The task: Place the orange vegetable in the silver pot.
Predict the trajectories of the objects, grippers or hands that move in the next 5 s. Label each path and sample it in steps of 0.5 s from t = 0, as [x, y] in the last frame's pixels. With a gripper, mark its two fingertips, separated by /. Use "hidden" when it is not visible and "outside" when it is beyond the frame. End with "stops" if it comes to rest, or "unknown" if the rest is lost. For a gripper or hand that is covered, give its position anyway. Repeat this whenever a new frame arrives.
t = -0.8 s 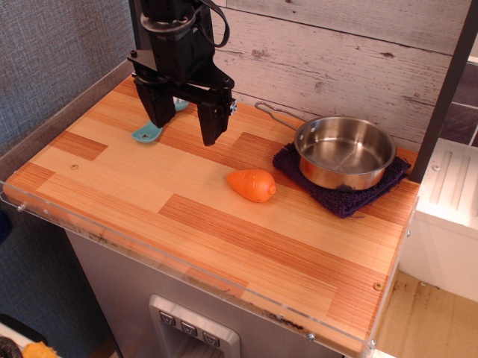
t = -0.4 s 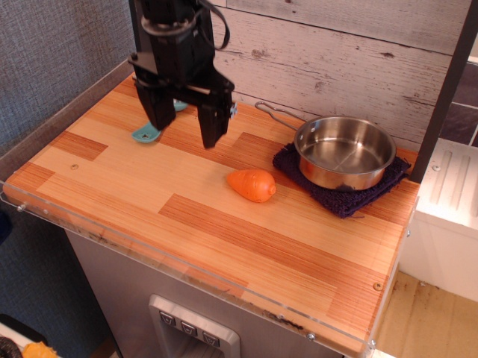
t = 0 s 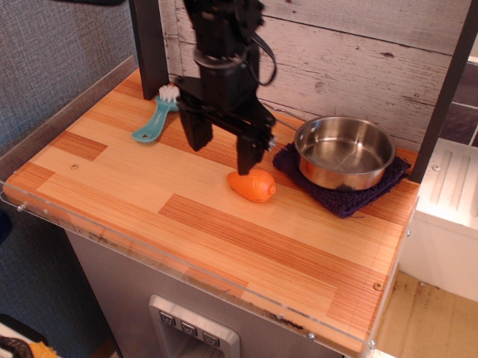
orange toy carrot: [252, 185] [252, 185] [251, 181] [249, 170] [257, 159] [260, 157] [262, 158] [255, 154] [249, 151] [246, 136] [305, 125]
black robot gripper: [198, 149]/[244, 173] [217, 165]/[261, 189] [226, 175]/[268, 201] [220, 182]/[256, 203] [228, 179]/[238, 184] [231, 164]/[240, 167] [220, 157]/[250, 169] [225, 155]/[260, 170] [230, 154]/[265, 167] [230, 140]/[264, 151] [289, 128]/[324, 143]

